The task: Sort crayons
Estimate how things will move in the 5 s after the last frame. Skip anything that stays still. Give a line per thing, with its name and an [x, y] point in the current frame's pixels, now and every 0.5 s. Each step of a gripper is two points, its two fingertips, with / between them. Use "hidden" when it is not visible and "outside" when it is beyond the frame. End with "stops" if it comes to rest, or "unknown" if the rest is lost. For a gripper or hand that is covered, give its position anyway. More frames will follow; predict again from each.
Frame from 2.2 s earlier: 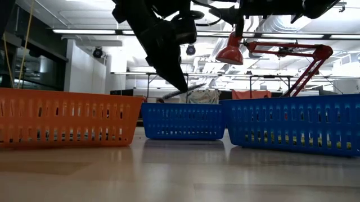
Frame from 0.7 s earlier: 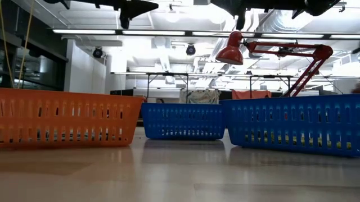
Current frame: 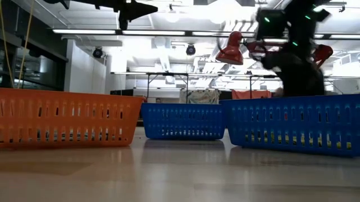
grey crayon: hidden hidden hidden hidden [249, 75] [213, 19] [208, 10] [209, 6] [204, 27] [190, 79] [177, 99]
robot's left gripper: [158, 9]/outside [158, 9]/outside [158, 9]/outside [156, 5]/outside outside outside [147, 2]/outside [147, 7]/outside stops
robot's right gripper: [286, 102]/[292, 104] [295, 123]/[300, 124] [293, 136]/[296, 135] [302, 135]/[302, 135] [253, 80]/[253, 80] [211, 21]/[211, 21] [208, 15]/[208, 15] [208, 13]/[208, 14] [202, 11]/[202, 11] [192, 70]/[192, 70] [194, 107]/[194, 107]

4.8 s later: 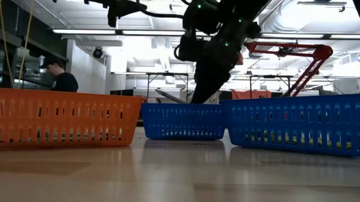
robot's left gripper: [147, 8]/outside [147, 8]/outside [147, 8]/outside [147, 10]/outside [135, 39]/[140, 33] [68, 106]/[75, 107] [73, 120]/[78, 121] [69, 129]/[71, 130] [63, 125]/[63, 125] [138, 63]/[138, 63] [165, 3]/[165, 3]
robot's right gripper: [193, 109]/[193, 109] [205, 110]/[204, 111] [223, 67]/[220, 72] [212, 5]/[211, 17] [210, 4]/[210, 16] [210, 14]/[211, 26] [210, 17]/[211, 28] [210, 18]/[211, 29] [210, 18]/[211, 29] [210, 15]/[211, 26] outside/[210, 9]

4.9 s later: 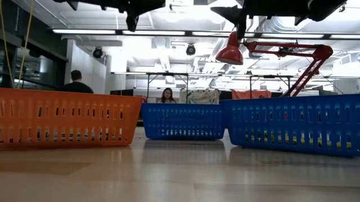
grey crayon: [164, 1] [165, 1] [172, 38] [182, 97] hidden hidden hidden hidden hidden hidden hidden
robot's left gripper: [165, 4]/[165, 4] [165, 3]/[165, 3] [160, 52]/[160, 52] [161, 108]/[161, 108] [167, 110]/[166, 109] [156, 69]/[156, 67] [151, 2]/outside [151, 10]/outside stops
robot's right gripper: outside/[210, 9] outside/[210, 9] outside/[210, 11] [210, 5]/[210, 17] [210, 6]/[210, 17] [210, 7]/[210, 19] [210, 8]/[210, 20] stops

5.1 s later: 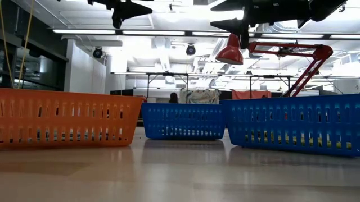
grey crayon: hidden hidden hidden hidden hidden hidden [242, 69] [222, 70] [202, 72] [186, 86] hidden
robot's right gripper: [210, 12]/[210, 24] [215, 36]/[219, 44] [270, 104]/[278, 107] [265, 123]/[271, 124] [267, 135]/[271, 133] [272, 126]/[272, 126] [233, 52]/[233, 52] outside [199, 11]/[199, 11] [192, 91]/[192, 91] [186, 93]/[186, 95]

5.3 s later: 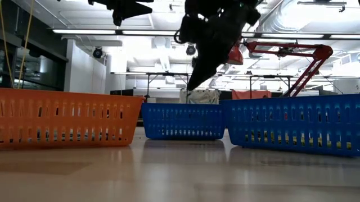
robot's left gripper: [152, 11]/[154, 1] [152, 11]/[154, 2] [152, 11]/[154, 2] [152, 12]/[153, 2] [152, 12]/[153, 2] [152, 12]/[154, 2] [152, 12]/[154, 1] [152, 12]/[154, 1] [146, 26]/[151, 17] [98, 95]/[104, 96] [83, 117]/[88, 119]
robot's right gripper: [192, 86]/[190, 90] [228, 53]/[226, 61] outside/[216, 6] outside/[217, 5] outside/[217, 6] outside/[217, 6] outside/[217, 6] outside/[217, 6] outside/[216, 6] outside/[216, 12] [216, 1]/[216, 14]

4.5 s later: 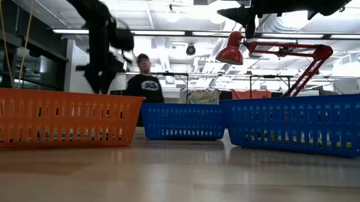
grey crayon: hidden hidden hidden hidden [111, 68] [129, 12] [143, 7] [156, 20] [182, 64] [188, 89] hidden
robot's left gripper: [98, 95]/[104, 96] [83, 117]/[88, 119] [77, 124]/[81, 127] [78, 119]/[79, 119] [113, 70]/[113, 70] [132, 16]/[132, 16] [148, 9]/[148, 9] [158, 25]/[158, 25] [181, 75]/[181, 74] [180, 99]/[179, 99] [175, 90]/[173, 88]
robot's right gripper: outside/[216, 12] [216, 1]/[216, 14] [216, 4]/[217, 16] [216, 4]/[217, 16] [216, 4]/[217, 16] [216, 4]/[217, 16] [216, 4]/[217, 16] [216, 4]/[217, 16] [217, 5]/[217, 17] [217, 9]/[217, 21] [217, 9]/[217, 21]

